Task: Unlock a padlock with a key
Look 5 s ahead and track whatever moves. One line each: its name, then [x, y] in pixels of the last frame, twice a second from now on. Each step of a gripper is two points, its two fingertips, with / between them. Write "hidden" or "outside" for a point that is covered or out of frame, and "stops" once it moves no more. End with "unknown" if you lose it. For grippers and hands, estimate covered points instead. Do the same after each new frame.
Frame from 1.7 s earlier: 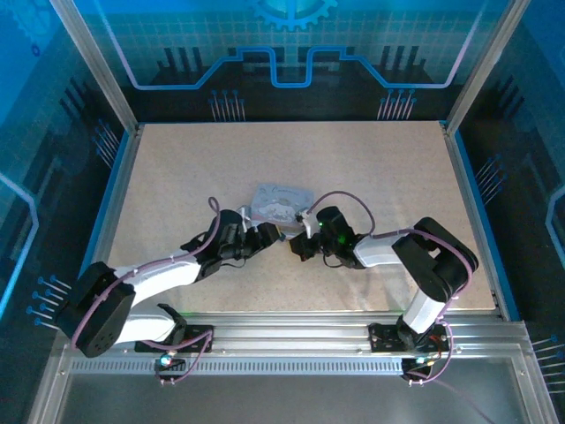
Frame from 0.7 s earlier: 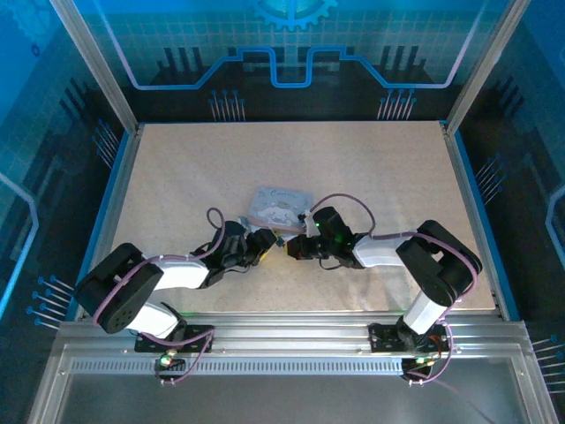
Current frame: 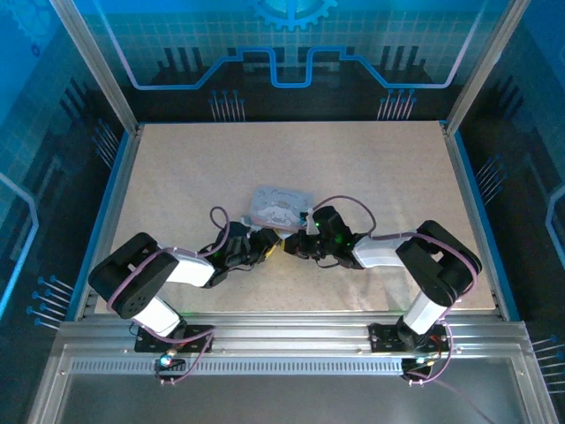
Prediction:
robot's right gripper: [282, 244]/[282, 244] [281, 243]/[281, 243] [281, 242]/[283, 244] [288, 238]/[298, 240] [296, 236]/[313, 227] [283, 261]/[297, 239] [285, 255]/[294, 241] [281, 251]/[287, 241] [278, 249]/[283, 241] [277, 245]/[280, 240] [278, 242]/[278, 242]

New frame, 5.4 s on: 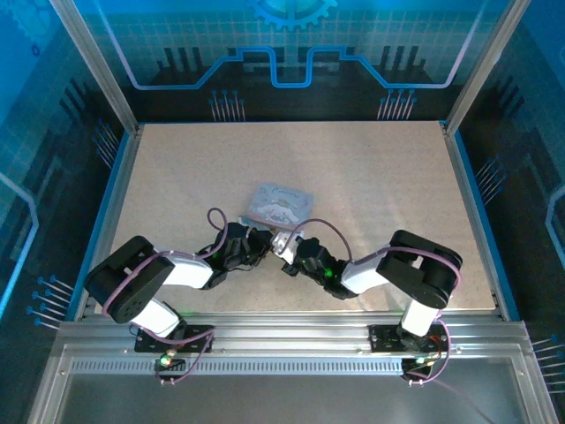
light blue cartoon tin box: [279, 210] [279, 209] [280, 207] [280, 205] [281, 203] [282, 202] [282, 201] [282, 198] stops
small blue padlock: [273, 235] [274, 234] [275, 233] [277, 231] [279, 229] stops
robot's left gripper: [266, 235]/[267, 233] [266, 234]/[267, 232] [267, 233]/[268, 230] [267, 234]/[270, 228] [260, 236]/[266, 225] [235, 231]/[245, 216] [224, 226]/[238, 209] [230, 208]/[246, 193] [237, 199]/[253, 188] [238, 200]/[253, 191] [235, 206]/[249, 197]
robot's right gripper: [278, 242]/[278, 242] [278, 242]/[278, 241] [279, 240]/[279, 240] [283, 237]/[283, 236] [285, 236]/[286, 236] [285, 234]/[285, 234] [286, 234]/[286, 234] [287, 235]/[287, 235] [288, 234]/[293, 235] [289, 224]/[302, 225] [286, 213]/[298, 214]

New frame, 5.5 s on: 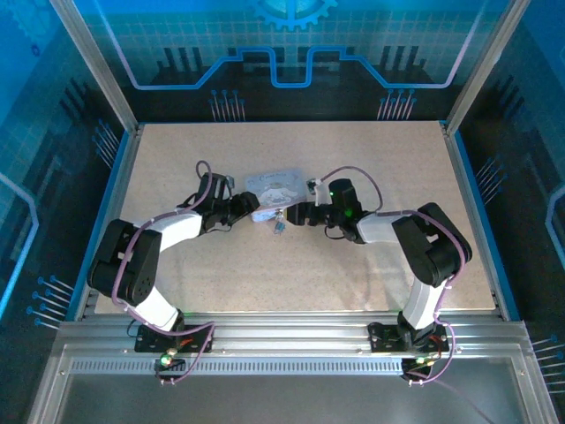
small blue padlock: [280, 224] [279, 224] [278, 224] [278, 224] [277, 223] [278, 223] [280, 223] [283, 223] [286, 223] [288, 222] [291, 220]
robot's left gripper: [234, 212]/[248, 203] [238, 213]/[251, 203] [239, 213]/[253, 204] [240, 213]/[254, 204] [241, 214]/[254, 204] [241, 214]/[254, 204] [241, 213]/[254, 204] [242, 213]/[256, 204] [243, 214]/[256, 205] [246, 228]/[260, 219] [242, 235]/[257, 226]
robot's right gripper: [285, 209]/[298, 209] [287, 220]/[298, 218] [278, 220]/[289, 218] [275, 218]/[285, 217] [275, 218]/[282, 216] [277, 217]/[281, 216] [280, 215]/[281, 215] [283, 214]/[284, 214] [287, 216]/[287, 216] [291, 215]/[291, 215] [293, 213]/[293, 213]

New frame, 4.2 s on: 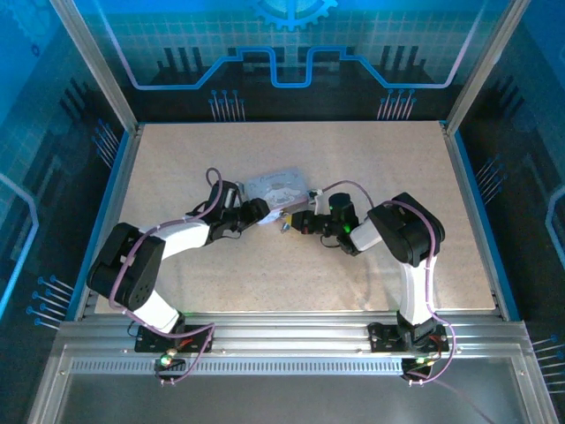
small blue padlock: [287, 223] [289, 221] [292, 220] [293, 220] [293, 219] [294, 218] [298, 215] [303, 214] [310, 215] [318, 239] [323, 266]
small silver key: [283, 231] [285, 228] [288, 227] [289, 227] [290, 226] [290, 225] [293, 221] [300, 221] [307, 222] [317, 248] [323, 273]
robot's left gripper: [244, 217]/[258, 208] [245, 238]/[259, 230] [239, 228]/[255, 219] [251, 195]/[269, 188] [261, 196]/[279, 191] [262, 195]/[280, 191] [263, 195]/[281, 190] [259, 197]/[279, 192] [235, 197]/[258, 189] [210, 223]/[236, 211] [208, 226]/[234, 213]
robot's right gripper: [288, 216]/[288, 216] [291, 214]/[292, 214] [294, 213]/[295, 213] [296, 213]/[297, 213] [297, 212]/[298, 212] [299, 211]/[299, 211] [303, 207]/[303, 207] [309, 204]/[309, 204] [315, 203]/[315, 204] [320, 229]/[321, 229] [323, 257]/[323, 257]

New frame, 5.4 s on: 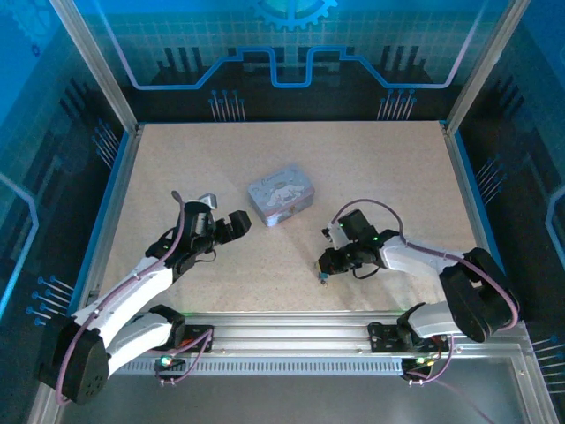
robot's left gripper: [208, 228]/[234, 215] [208, 228]/[234, 215] [208, 228]/[234, 215] [202, 224]/[227, 210] [177, 220]/[203, 203] [162, 215]/[190, 198] [157, 213]/[187, 197] [158, 214]/[189, 200] stops
robot's right gripper: [320, 265]/[321, 265] [317, 266]/[319, 266] [317, 266]/[323, 265] [323, 247]/[333, 246] [344, 217]/[370, 215] [362, 210]/[393, 208] [367, 207]/[398, 206] [363, 202]/[393, 199] [360, 202]/[390, 197] [359, 203]/[389, 197] [367, 194]/[396, 192]

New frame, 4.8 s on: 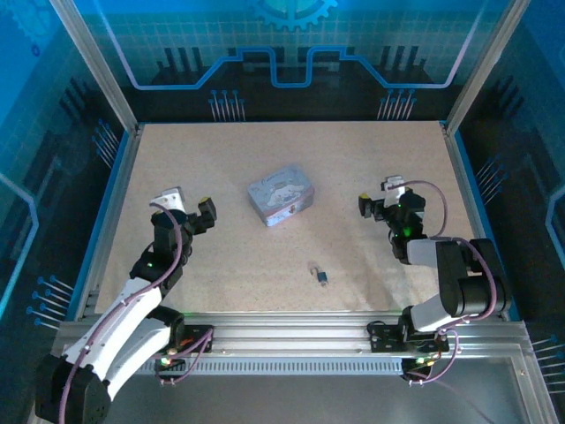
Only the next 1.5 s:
robot's left gripper: [157, 213]/[189, 200] [161, 214]/[193, 206] [167, 209]/[199, 202] [175, 209]/[206, 204]

